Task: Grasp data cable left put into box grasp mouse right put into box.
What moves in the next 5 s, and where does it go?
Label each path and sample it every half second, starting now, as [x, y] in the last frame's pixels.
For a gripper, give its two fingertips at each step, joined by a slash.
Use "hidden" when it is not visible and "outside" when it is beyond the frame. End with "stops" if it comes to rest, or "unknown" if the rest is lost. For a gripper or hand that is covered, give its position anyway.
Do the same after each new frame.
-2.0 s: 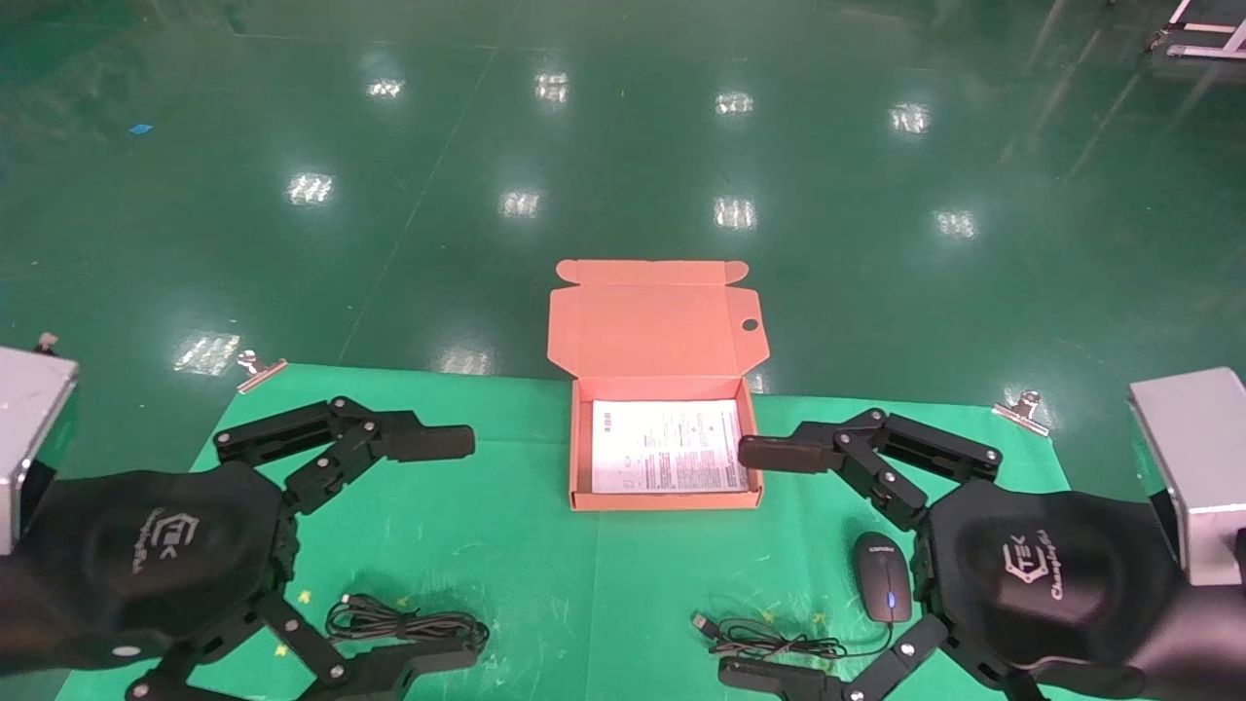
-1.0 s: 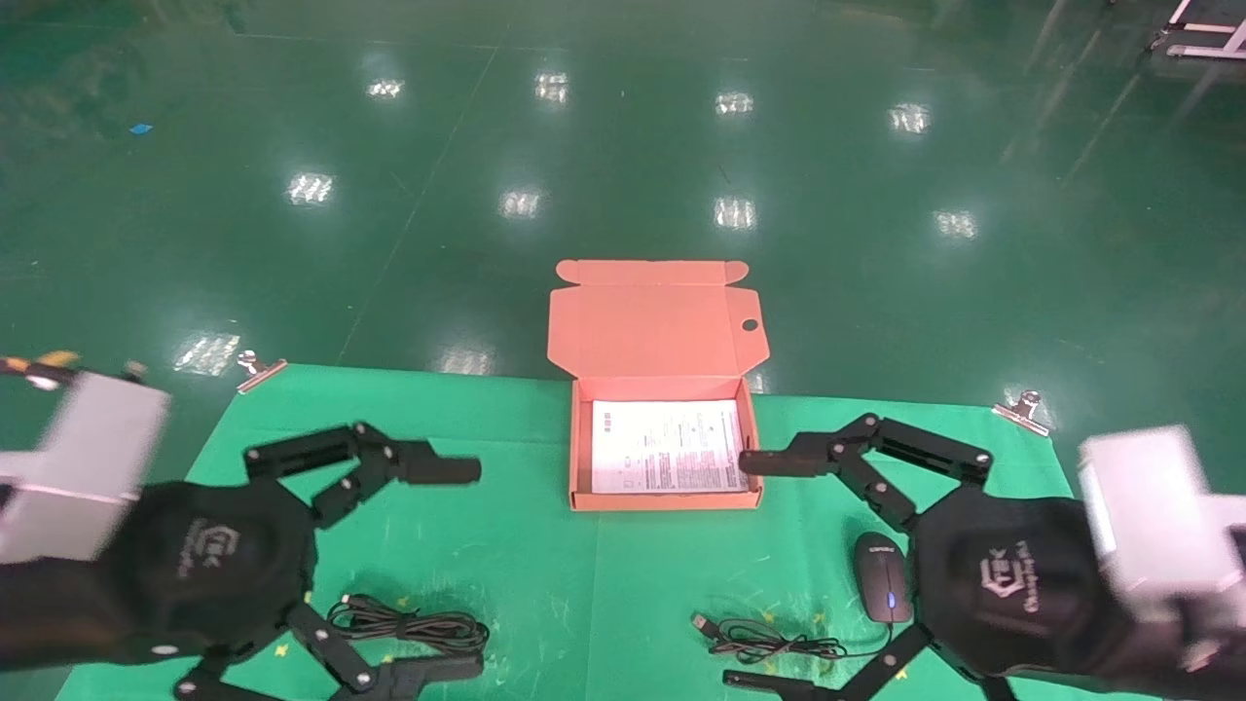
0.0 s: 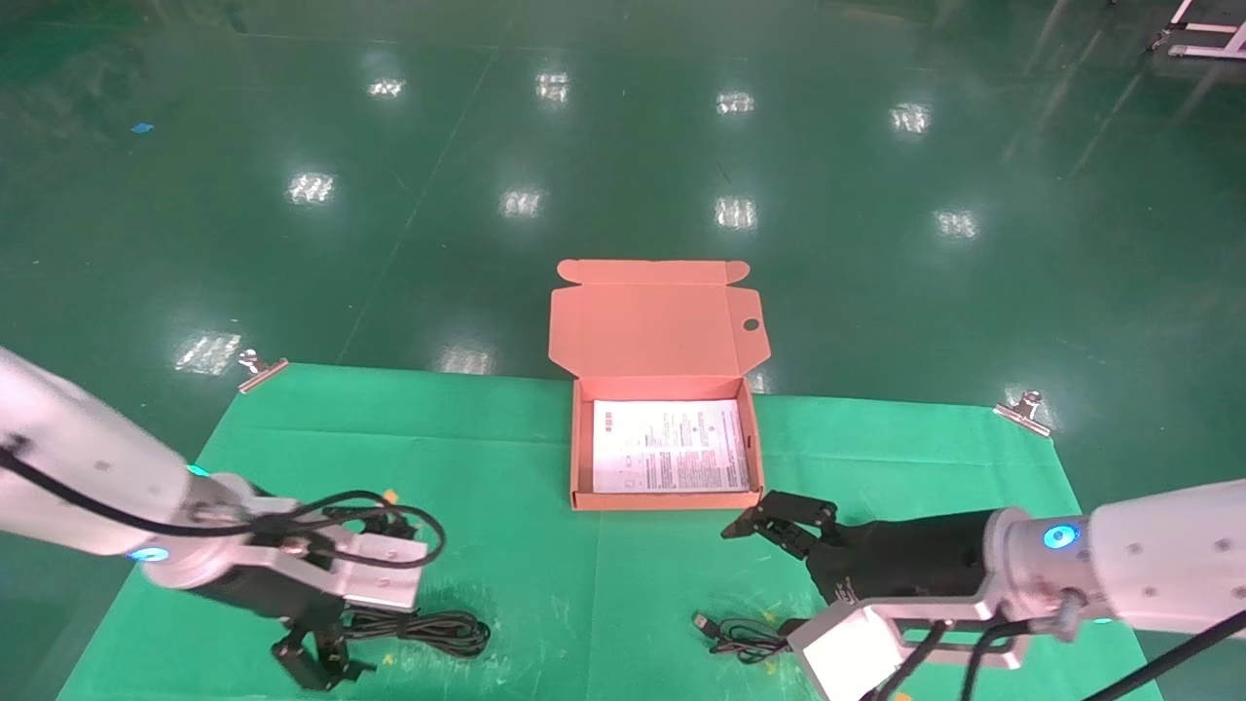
coiled black data cable: [407, 625] [407, 625] [407, 625] [407, 625] [407, 625] [408, 623] [409, 557] [403, 400] [405, 259] [434, 181] [408, 204]
black wired mouse: [882, 578] [882, 578] [882, 578] [882, 578] [882, 578] [882, 577] [859, 514] [800, 361] [741, 236] [680, 218] [653, 272]
robot's left gripper: [368, 684]/[399, 592] [375, 675]/[396, 591] [390, 679]/[401, 600] [390, 674]/[398, 597] [392, 669]/[399, 601] [398, 658]/[402, 615] [390, 640]/[392, 624] [343, 500]/[345, 489] [389, 267]/[388, 256] [419, 173]/[418, 161] [387, 229]/[386, 218]
robot's right gripper: [785, 621]/[743, 544] [805, 641]/[767, 569] [804, 673]/[770, 598] [807, 661]/[777, 589] [803, 656]/[777, 591] [794, 645]/[778, 604] [801, 614]/[796, 600] [845, 386]/[845, 381] [728, 150]/[730, 144] [634, 96]/[636, 89] [627, 146]/[628, 140]

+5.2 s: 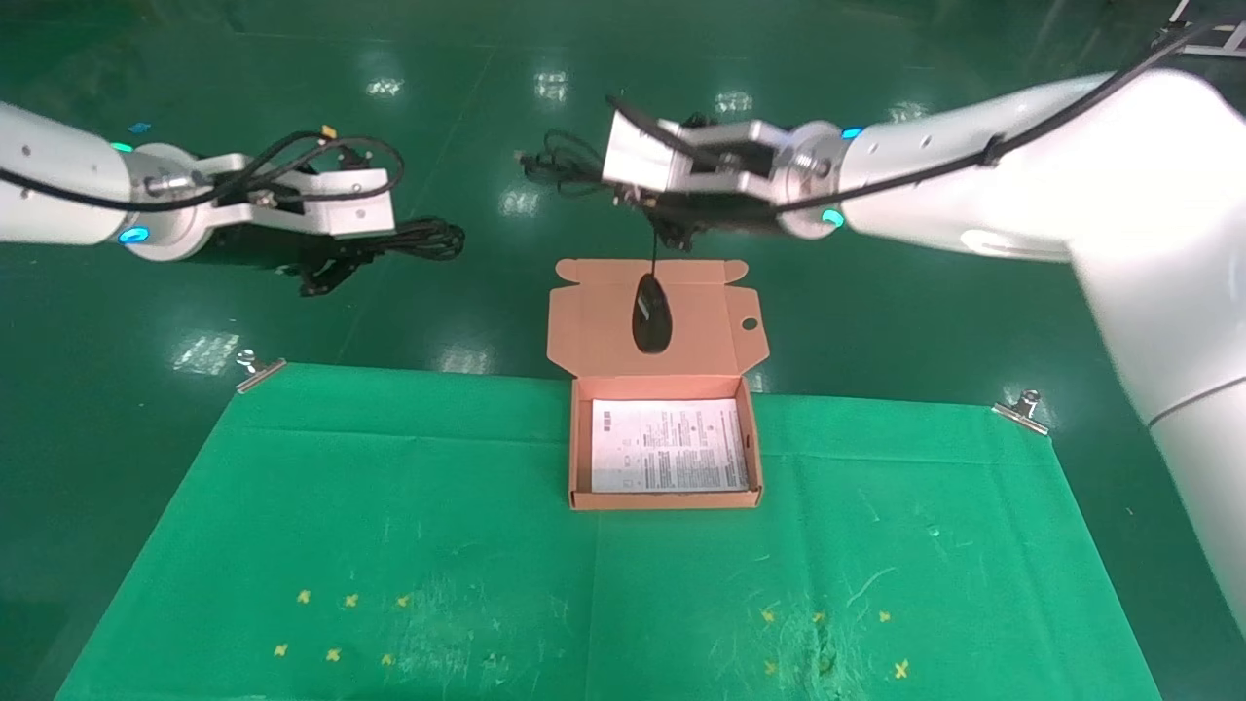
coiled black data cable: [384, 240] [288, 282] [324, 298] [360, 314] [429, 338] [549, 374] [646, 405] [654, 412] [662, 420] stops
black wired mouse: [650, 313] [633, 386] [635, 413] [637, 439] [639, 457] [639, 459] [638, 461] [634, 461] stops
robot's left gripper: [357, 257]/[356, 246] [267, 304]/[266, 292] [243, 318]/[242, 307] [279, 327]/[277, 316] [432, 347]/[431, 337] [569, 379]/[569, 369] [626, 417]/[627, 407] [648, 416]/[649, 405] [642, 412]/[643, 392] [603, 318]/[598, 270] [602, 352]/[580, 282]
robot's right gripper: [622, 195]/[623, 189] [601, 294]/[601, 289] [616, 371]/[618, 366] [661, 396]/[663, 390] [724, 374]/[730, 355] [844, 356]/[862, 308] [895, 358]/[924, 289] [904, 358]/[935, 285] [901, 356]/[933, 282] [894, 319]/[924, 240] [850, 385]/[880, 310]

